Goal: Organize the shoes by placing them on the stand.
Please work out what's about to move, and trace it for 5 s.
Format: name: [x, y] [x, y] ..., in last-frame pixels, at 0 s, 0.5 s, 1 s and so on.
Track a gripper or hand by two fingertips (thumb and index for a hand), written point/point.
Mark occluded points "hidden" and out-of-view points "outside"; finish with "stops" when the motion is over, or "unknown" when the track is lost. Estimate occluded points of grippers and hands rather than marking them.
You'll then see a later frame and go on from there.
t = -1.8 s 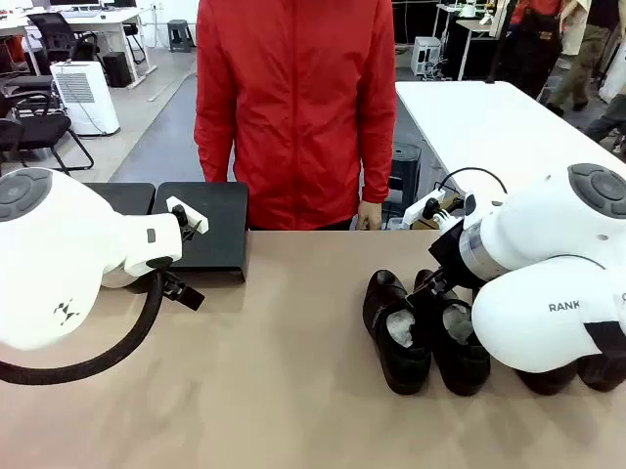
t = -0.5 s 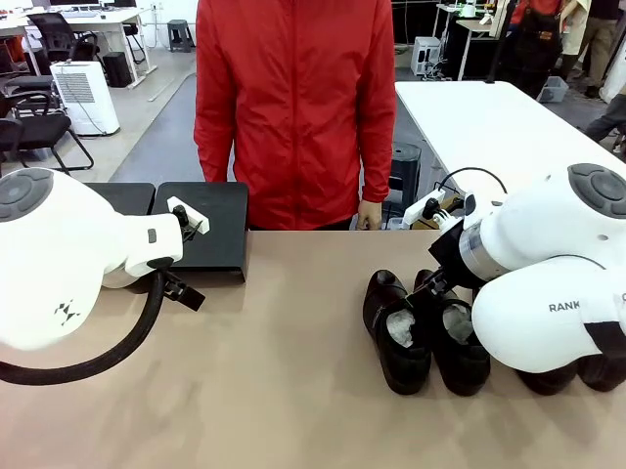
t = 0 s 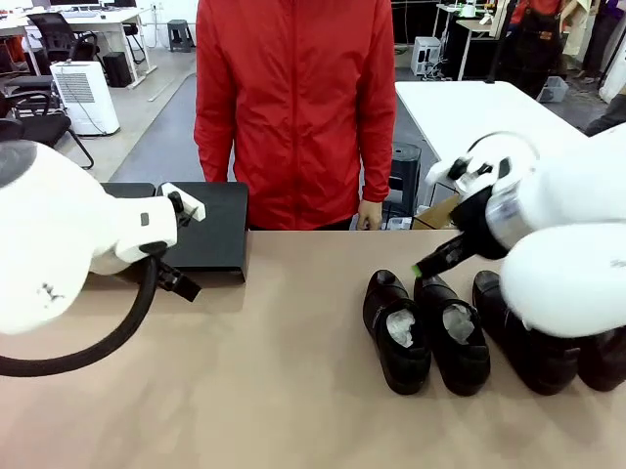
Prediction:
black leather shoe: [525, 332] [525, 332] [525, 332] [525, 332] [523, 331] [500, 283] [416, 193] [359, 169] [338, 157] [323, 150] [322, 145]
brown wooden shoe brush: hidden hidden hidden hidden hidden hidden hidden hidden [271, 142] [292, 133] [310, 123]
hand on the left: outside outside outside outside [229, 197]/[221, 207] outside outside outside [268, 131]/[271, 156] [294, 122]/[299, 134] [313, 112]/[320, 115]
hand on the right: [360, 229]/[372, 237] [360, 229]/[372, 237] [370, 226]/[379, 229] [441, 272]/[478, 271] [483, 303]/[538, 297] [464, 262]/[510, 253] [391, 174]/[413, 173] [340, 148]/[358, 152] [350, 142]/[338, 166] [348, 137]/[328, 167] [348, 133]/[327, 162]
robot's left gripper: [195, 298]/[159, 274] [164, 246]/[122, 227] [124, 214]/[84, 204] stops
robot's right gripper: [450, 251]/[415, 272] [544, 202]/[507, 215] [624, 199]/[591, 206] outside/[599, 209] outside/[598, 208] outside/[598, 208] outside/[595, 211] [573, 211]/[544, 219] [477, 254]/[437, 261] [455, 281]/[410, 288] [466, 297]/[416, 303]

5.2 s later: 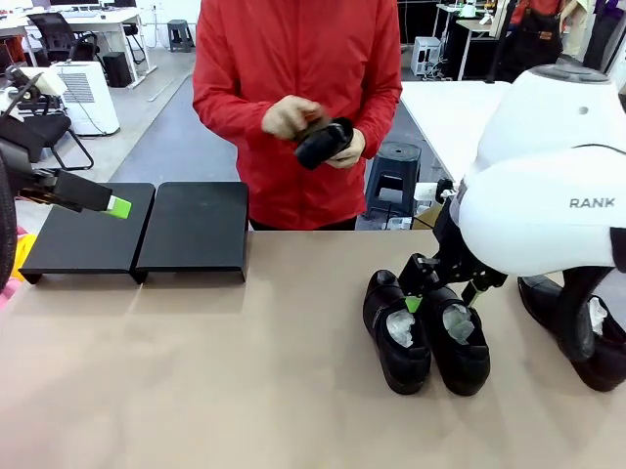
black leather shoe: [397, 332] [397, 332] [397, 332] [397, 332] [397, 332] [397, 332] [397, 332] [397, 332] [397, 332] [397, 322] [369, 288]
black leather shoe: [325, 143] [330, 140] [325, 138] [322, 140] [323, 134] [324, 133] [326, 137] [323, 153] [322, 158] stops
brown wooden shoe brush: [312, 120] [316, 116] [303, 123] [309, 118] [311, 108] [307, 108] [298, 115] [304, 145] [313, 135] [314, 133] [313, 141]
hand on the left: [315, 109]/[323, 111] [314, 103]/[325, 104] [302, 109]/[307, 114] [305, 104]/[315, 105] [307, 97]/[316, 95] [305, 96]/[313, 98] [300, 99]/[307, 107] [309, 130]/[315, 142] [317, 120]/[326, 130] [318, 116]/[331, 125] [317, 124]/[327, 132]
hand on the right: [350, 132]/[328, 161] [357, 132]/[331, 158] [353, 129]/[327, 158] [350, 124]/[328, 158] [352, 126]/[328, 151] [353, 126]/[334, 147] [354, 125]/[345, 145] [346, 128]/[340, 149] stops
robot's right gripper: [464, 302]/[411, 305] [452, 301]/[415, 301] [445, 311]/[408, 309] [436, 316]/[405, 314] [426, 321]/[411, 320] [430, 326]/[415, 325] [430, 334]/[416, 333] [422, 341]/[408, 340] [421, 341]/[419, 341] [421, 329]/[418, 329] [391, 301]/[388, 301]

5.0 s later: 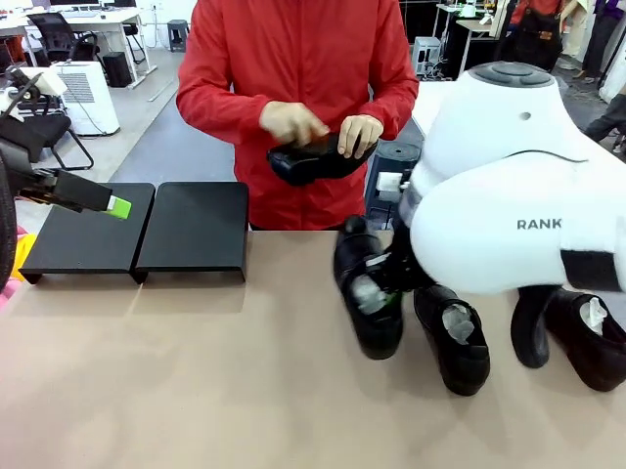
black leather shoe: [369, 288] [295, 314] [271, 331] [269, 346] stops
black leather shoe: [321, 158] [318, 147] [323, 124] [348, 123] [347, 114] [363, 105] [377, 97] [377, 96] [377, 95] [377, 98] [367, 109]
brown wooden shoe brush: [313, 141] [287, 141] [293, 109] [320, 105] [321, 101] [319, 102] [317, 103] [320, 103] [323, 103] [329, 107] [344, 96]
hand on the left: [317, 124]/[327, 132] [287, 127]/[287, 144] [290, 96]/[293, 120] [316, 92]/[327, 94] [315, 89]/[325, 96] [316, 89]/[321, 100] [316, 89]/[319, 102] [318, 90]/[322, 98] [319, 91]/[326, 95] [327, 92]/[339, 92] [343, 79]/[359, 70]
hand on the right: [346, 130]/[340, 152] [347, 126]/[339, 148] [347, 113]/[338, 137] [371, 104]/[362, 142] [366, 107]/[354, 137] [365, 106]/[352, 128] [366, 105]/[354, 120] [376, 101]/[373, 116] [385, 96]/[392, 111] [394, 92]/[407, 106] [388, 86]/[405, 105]
robot's left gripper: [125, 212]/[85, 204] [125, 212]/[85, 204] [125, 212]/[85, 204] [125, 212]/[85, 204] [125, 212]/[85, 204] [125, 212]/[85, 204] [125, 212]/[85, 204] [186, 239]/[142, 229] [249, 295]/[197, 293] [265, 305]/[211, 306] [311, 321]/[251, 330]
robot's right gripper: [391, 301]/[388, 301] [319, 328]/[317, 328] [289, 348]/[287, 348] [296, 342]/[280, 340] [316, 330]/[274, 322] [325, 337]/[274, 327] [322, 334]/[271, 324] [374, 312]/[324, 293] [439, 276]/[392, 245] [459, 273]/[410, 244] [504, 274]/[449, 247]

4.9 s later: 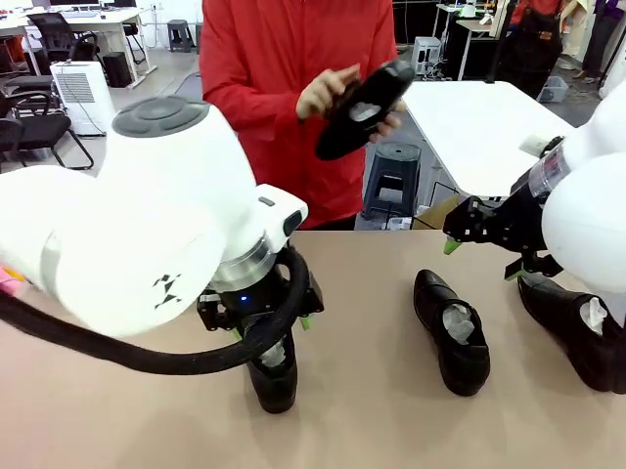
black leather shoe: [269, 346] [269, 346] [269, 346] [269, 346] [271, 346] [271, 346] [245, 329] [169, 276] [68, 205] [40, 187] [39, 188]
black leather shoe: [365, 109] [377, 109] [377, 114] [382, 110] [382, 107] [379, 105] [387, 105] [389, 107] [383, 109] [396, 115] [403, 119]
brown wooden shoe brush: [344, 95] [345, 103] [347, 101] [348, 97] [346, 103] [354, 98] [358, 99] [356, 101] [356, 97] [343, 108] [336, 117]
hand on the left: [342, 77]/[359, 67] [344, 89]/[360, 81] [344, 87]/[358, 82] [344, 82]/[360, 76] [342, 87]/[356, 85] [349, 84]/[365, 84] [352, 84]/[365, 91] [350, 85]/[362, 92] [348, 82]/[364, 83] [340, 93]/[349, 104] [335, 100]/[339, 119]
hand on the right: [387, 88]/[402, 105] [389, 78]/[415, 106] [391, 93]/[409, 122] [385, 109]/[394, 131] [379, 110]/[378, 127] [369, 107]/[358, 124] [372, 106]/[360, 122] [374, 107]/[364, 123] [370, 109]/[360, 126] [378, 113]/[370, 132] [386, 117]/[379, 138]
robot's left gripper: [307, 323]/[247, 331] [319, 314]/[265, 324] [331, 316]/[280, 328] [324, 321]/[278, 333] [309, 330]/[285, 335] [295, 334]/[291, 335] [283, 330]/[279, 330] [198, 257]/[194, 257] [88, 191]/[84, 191] [59, 181]/[55, 182] [63, 184]/[59, 184]

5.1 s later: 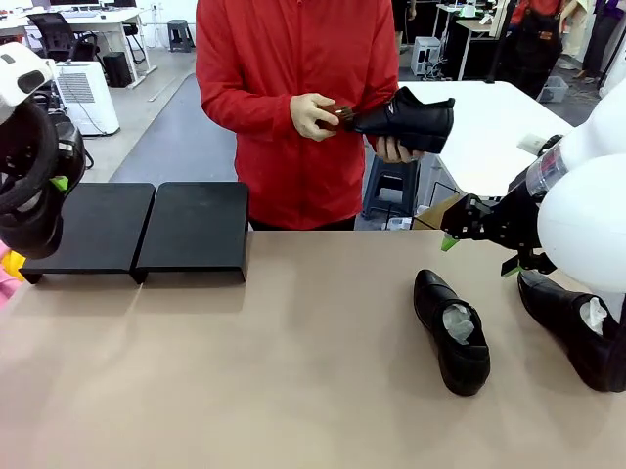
black leather shoe: [39, 189] [43, 180] [54, 180] [62, 185] [65, 196] [61, 204] [59, 209] [60, 213] stops
black leather shoe: [404, 120] [387, 123] [356, 131] [384, 125] [367, 136] [358, 134] [362, 137] [372, 147] [396, 161] [487, 271] [518, 326]
brown wooden shoe brush: [335, 118] [326, 116] [353, 94] [336, 127] [336, 132] [332, 128] [312, 134] [284, 149] [280, 152] [294, 170] [303, 179]
hand on the left: [334, 102]/[337, 121] [324, 103]/[327, 119] [347, 82]/[366, 74] [333, 113]/[347, 111] [338, 116]/[341, 128] [336, 112]/[336, 128] [316, 119]/[316, 137] [284, 133]/[284, 153] [280, 138]/[280, 159] [295, 157]/[292, 180] [304, 166]/[298, 190]
hand on the right: [387, 118]/[380, 140] [383, 115]/[378, 137] [384, 108]/[398, 129] [406, 113]/[422, 133] [376, 106]/[387, 146] [371, 112]/[377, 144] [370, 116]/[368, 146] [365, 115]/[355, 153] [383, 139]/[404, 143] [471, 241]/[503, 243] [501, 294]/[540, 296]
robot's left gripper: [63, 184]/[59, 184] [59, 175]/[56, 175] [73, 179]/[70, 179] [78, 184]/[75, 184] [81, 193]/[79, 193] [78, 200]/[75, 200] [73, 205]/[69, 205] [76, 200]/[60, 200] [65, 175]/[47, 175] [72, 185]/[54, 185] [65, 138]/[45, 134]

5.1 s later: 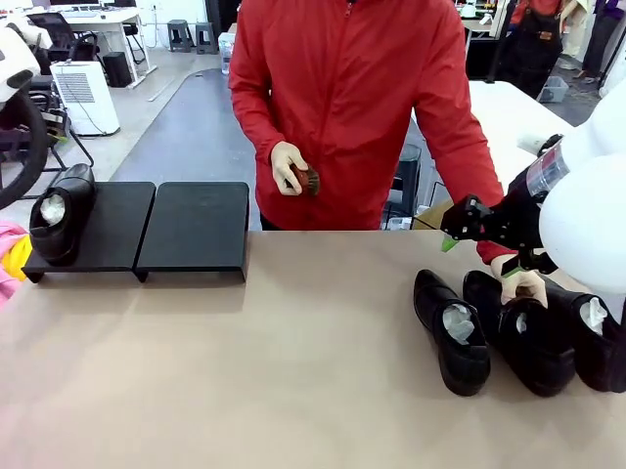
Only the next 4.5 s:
black leather shoe: [578, 328] [578, 328] hidden hidden hidden hidden [568, 316] [517, 253] [467, 191] [436, 153]
brown wooden shoe brush: [304, 181] [303, 181] [297, 179] [285, 172] [289, 174] [294, 176] [297, 177] [296, 174] [295, 171] [294, 169]
hand on the left: [305, 168]/[299, 191] [304, 170]/[298, 193] [298, 168]/[294, 191] [284, 160]/[287, 184] [289, 162]/[290, 186] [294, 164]/[293, 189] [298, 166]/[295, 190] [296, 163]/[295, 187] [295, 160]/[295, 184] [293, 158]/[294, 182]
hand on the right: [505, 302]/[544, 304] [509, 304]/[546, 305] outside [365, 225]/[375, 230] outside outside outside outside outside [428, 131]/[414, 176]
robot's left gripper: [66, 136]/[46, 132] [106, 163]/[87, 156] [143, 230]/[127, 224] [144, 233]/[128, 226] [160, 277]/[141, 271] [169, 279]/[127, 271] stops
robot's right gripper: [501, 272]/[447, 245] [484, 304]/[422, 286] [473, 364]/[405, 358] [471, 368]/[403, 363] [477, 356]/[409, 351] [486, 345]/[419, 341] [491, 336]/[427, 335] [489, 332]/[425, 332] [489, 332]/[425, 332] [486, 324]/[425, 328]

